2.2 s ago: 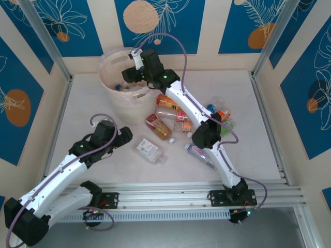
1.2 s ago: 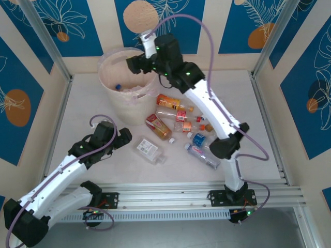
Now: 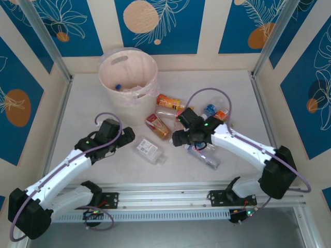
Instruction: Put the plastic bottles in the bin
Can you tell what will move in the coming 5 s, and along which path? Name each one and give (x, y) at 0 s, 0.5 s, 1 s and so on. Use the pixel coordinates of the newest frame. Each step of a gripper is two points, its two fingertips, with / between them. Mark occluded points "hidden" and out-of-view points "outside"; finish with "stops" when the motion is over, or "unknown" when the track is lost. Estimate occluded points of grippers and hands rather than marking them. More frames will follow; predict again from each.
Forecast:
amber tea bottle with red label: (159, 128) (159, 128) (159, 128) (159, 128) (161, 127) (164, 123) (167, 106) (165, 79) (149, 58) (133, 56) (128, 60)
orange juice bottle: (174, 103) (174, 103) (174, 102) (175, 100) (177, 96) stops
robot's right gripper: (177, 140)/(192, 137) (165, 141)/(179, 137) (162, 141)/(176, 137) (158, 134)/(173, 130) (158, 134)/(170, 131) (161, 131)/(171, 128) (173, 120)/(184, 117) (170, 89)/(182, 86) (144, 66)/(155, 62) (128, 64)/(138, 59) (127, 73)/(136, 67)

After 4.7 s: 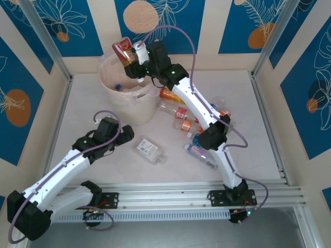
amber tea bottle with red label: (128, 58) (128, 62) (130, 69) (132, 78) (135, 88) stops
robot's left gripper: (112, 139)/(129, 132) (112, 139)/(129, 132) (111, 140)/(129, 132) (111, 140)/(128, 133) (110, 137)/(128, 131) (125, 132)/(143, 130) (139, 130)/(157, 133) stops
robot's right gripper: (126, 67)/(136, 62) (127, 73)/(136, 67) (126, 76)/(137, 68) (125, 72)/(137, 63) (130, 63)/(145, 53) (177, 72)/(197, 71) (199, 116)/(219, 120) (201, 141)/(219, 147) (198, 147)/(216, 152) (196, 150)/(215, 155) (194, 154)/(212, 157)

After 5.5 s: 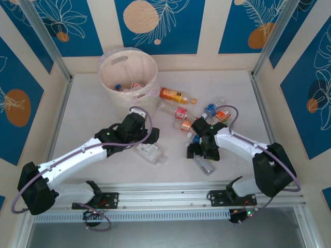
slim clear bottle with white cap: (200, 159) (198, 155) (195, 151) (188, 130) (180, 112) (173, 103) (169, 103) (163, 98) (157, 90) (138, 63) (128, 57)
robot's left gripper: (137, 128)/(156, 132) (133, 128)/(153, 131) (133, 127)/(152, 130) (144, 124)/(162, 128) (162, 122)/(174, 131) (165, 118)/(177, 127) (166, 118)/(174, 122) (165, 116)/(172, 119) (159, 111)/(166, 115) (136, 82)/(145, 84) (122, 75)/(131, 80)
robot's right gripper: (192, 157)/(209, 159) (190, 158)/(203, 158) (191, 153)/(201, 153) (185, 133)/(194, 133) (175, 110)/(183, 112) (166, 103)/(173, 105) (162, 105)/(169, 106) (159, 102)/(169, 103) (161, 94)/(177, 95) (178, 89)/(194, 90) (183, 96)/(200, 97)

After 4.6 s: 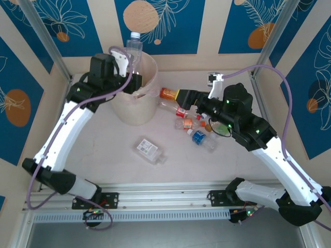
slim clear bottle with white cap: (133, 57) (127, 57) (128, 61) (131, 66) (136, 72) (140, 77) (142, 79) stops
clear bottle with blue label: (202, 140) (202, 140) (202, 140) (202, 140) (202, 140) (202, 140) (201, 141) (200, 143) (198, 143) (197, 140) (195, 137)
robot's left gripper: (130, 76)/(140, 78) (118, 73)/(126, 78) (117, 74)/(124, 80) (115, 76)/(124, 85) (112, 71)/(124, 83) (101, 61)/(121, 74) (107, 77)/(129, 87) (122, 93)/(142, 102) (123, 93)/(143, 101) (121, 93)/(141, 101) (118, 92)/(139, 99)
robot's right gripper: (177, 92)/(193, 93) (186, 96)/(203, 98) (190, 99)/(207, 102) (196, 106)/(214, 112) (198, 120)/(215, 128) (197, 128)/(214, 134) (192, 128)/(209, 132) (190, 135)/(208, 138) (190, 144)/(206, 145) (191, 146)/(202, 147) (189, 143)/(200, 143)

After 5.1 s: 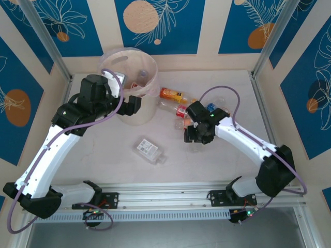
clear bottle with blue label: (195, 137) (187, 98) (158, 63) (140, 56) (131, 75) (124, 90) stops
robot's left gripper: (118, 92)/(138, 99) (112, 98)/(133, 103) (98, 106)/(121, 108) (99, 108)/(121, 109) (101, 109)/(123, 109) (101, 108)/(123, 108) (113, 106)/(133, 108) (149, 108)/(166, 115) (182, 111)/(194, 123) (188, 113)/(197, 126) (184, 112)/(192, 126)
robot's right gripper: (189, 139)/(200, 139) (179, 104)/(190, 104) (150, 68)/(160, 67) (132, 62)/(141, 60) (127, 67)/(141, 63) (126, 68)/(141, 64) (153, 68)/(172, 65) (205, 91)/(225, 98) (232, 105)/(251, 117) (236, 107)/(255, 121) (236, 108)/(255, 121)

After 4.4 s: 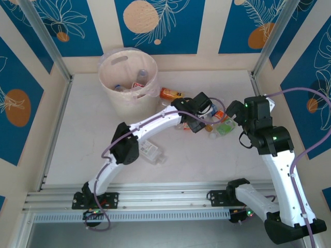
clear bottle with orange cap and label: (189, 124) (189, 124) (189, 124) (189, 124) (189, 123) (189, 123) (189, 123) (189, 123) (189, 123) (187, 114) (185, 99)
robot's left gripper: (189, 112)/(198, 125) (185, 113)/(192, 126) (184, 114)/(191, 127) (182, 117)/(189, 131) (182, 121)/(188, 131) (181, 116)/(187, 126) (182, 113)/(190, 125) (184, 115)/(190, 127) (182, 119)/(189, 130) (184, 121)/(187, 128) (183, 111)/(188, 118)
robot's right gripper: (235, 107)/(254, 120) (236, 108)/(255, 121) (237, 108)/(256, 121) (239, 110)/(258, 124) (239, 110)/(258, 124) (239, 110)/(258, 124) (241, 110)/(260, 125) stops

